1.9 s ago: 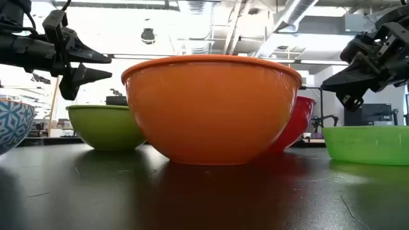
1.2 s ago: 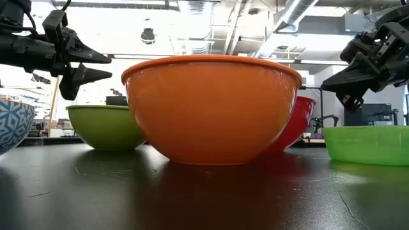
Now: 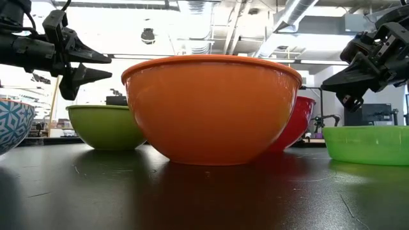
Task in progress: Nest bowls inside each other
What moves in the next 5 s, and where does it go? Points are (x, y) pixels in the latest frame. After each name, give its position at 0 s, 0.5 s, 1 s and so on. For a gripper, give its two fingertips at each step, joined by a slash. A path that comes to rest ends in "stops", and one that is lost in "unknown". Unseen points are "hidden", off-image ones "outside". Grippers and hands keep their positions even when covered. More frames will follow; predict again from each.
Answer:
orange bowl: (212, 109) (212, 109) (212, 109) (212, 109) (212, 109) (212, 109) (212, 109) (211, 108) (213, 107) (226, 109) (240, 112)
robot's left gripper: (110, 73)/(109, 61) (110, 74)/(110, 62) (109, 74)/(108, 59) (108, 41)/(105, 29) (123, 53)/(123, 51) (129, 65)/(129, 64) (129, 66)/(129, 62) (128, 68)/(128, 63) stops
robot's right gripper: (324, 88)/(322, 91) (324, 88)/(322, 91) (322, 88)/(320, 91) (312, 10)/(310, 14) (277, 1)/(278, 7) (278, 62)/(283, 66) (262, 72)/(287, 87) (267, 116)/(292, 124) (279, 98)/(280, 99) (264, 41)/(265, 42) (273, 85)/(274, 85)

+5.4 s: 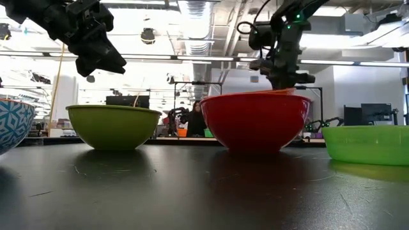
olive green bowl: (114, 127) (114, 127) (114, 127) (114, 127) (114, 127) (114, 127) (114, 127) (117, 126) (143, 119) (182, 115) (221, 111)
robot's left gripper: (124, 71)/(124, 65) (123, 71)/(124, 65) (123, 72)/(123, 66) (123, 72)/(123, 66) (115, 75)/(115, 69) (105, 86)/(105, 80) (105, 88)/(106, 82) (106, 88)/(107, 83) (106, 88)/(106, 82) (105, 87)/(104, 82) (115, 81)/(115, 76)
robot's right gripper: (277, 106)/(277, 106) (277, 112)/(279, 112) (279, 100)/(288, 102) (226, 54)/(235, 63) (145, 50)/(156, 62) (142, 107)/(154, 111) (145, 116)/(156, 118) (147, 123)/(150, 124) (166, 97)/(166, 97) (231, 59)/(231, 59) (261, 70)/(262, 71)

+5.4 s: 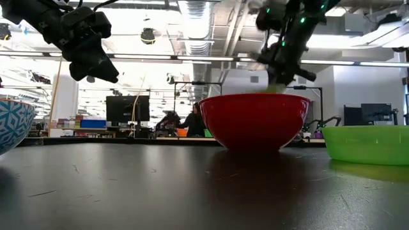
robot's right gripper: (267, 98)/(268, 98) (272, 105)/(273, 105) (270, 106)/(278, 107) (260, 96)/(272, 99) (266, 64)/(276, 72) outside outside outside outside outside (276, 47)/(277, 48)

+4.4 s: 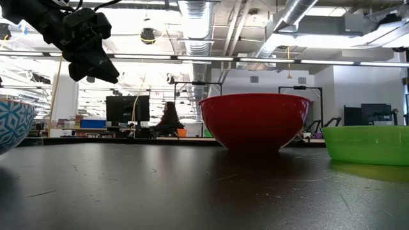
blue and white patterned bowl: (8, 126) (8, 126) (8, 126) (8, 126) (8, 126) (8, 126) (8, 126) (8, 126) (8, 126) (8, 126) (22, 121)
robot's left gripper: (117, 80)/(117, 75) (117, 80)/(117, 75) (115, 81)/(115, 75) (108, 86)/(108, 80) (107, 85)/(107, 79) (107, 85)/(107, 79) (107, 85)/(106, 80) (100, 83)/(98, 75) (42, 55)/(28, 39) (4, 107)/outside outside
robot's right gripper: outside (297, 34)/(297, 35) (263, 86)/(264, 86) (266, 110)/(267, 110) (269, 114)/(271, 114) (270, 112)/(281, 115) (275, 69)/(288, 79) (328, 24)/(338, 45) (366, 66)/(375, 77) (361, 66)/(368, 77) (362, 66)/(366, 77)

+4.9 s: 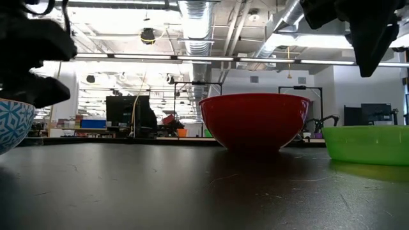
blue and white patterned bowl: (8, 126) (78, 101) (149, 77) (220, 59) hidden hidden hidden hidden hidden hidden hidden
robot's left gripper: (2, 132)/outside outside (119, 52)/(119, 52) (225, 72)/(225, 72) (256, 104)/(256, 104) (250, 116)/(250, 116) (248, 118)/(249, 118) (244, 119)/(247, 118) (241, 99)/(243, 96) (213, 72)/(215, 67) (183, 61)/(185, 57)
robot's right gripper: (362, 66)/(366, 77) (360, 66)/(365, 78) (352, 64)/(359, 76) (384, 52)/(395, 67) outside outside outside outside (398, 51)/(407, 66) (373, 58)/(383, 71) (293, 56)/(304, 70)

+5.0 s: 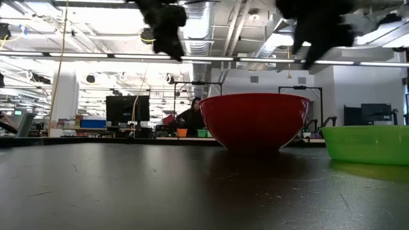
translucent lime green bowl: (374, 145) (374, 145) (374, 145) (374, 145) (374, 145) (374, 145) (365, 137) (315, 98) (265, 59) (256, 90) hidden
robot's left gripper: (183, 61)/(185, 57) (136, 70)/(138, 60) (128, 64)/(131, 54) (130, 68)/(132, 60) (131, 70)/(131, 63) (129, 71)/(130, 62) (129, 71)/(130, 62) (127, 72)/(128, 63) (128, 71)/(129, 62) stops
robot's right gripper: (293, 56)/(304, 70) (220, 54)/(231, 65) (248, 95)/(249, 95) (319, 61)/(321, 62) (387, 85)/(395, 87) (388, 134)/(403, 137) (391, 142)/(394, 143) (371, 69)/(371, 69) (282, 61)/(282, 61) (270, 100)/(270, 100) (266, 108)/(266, 108)

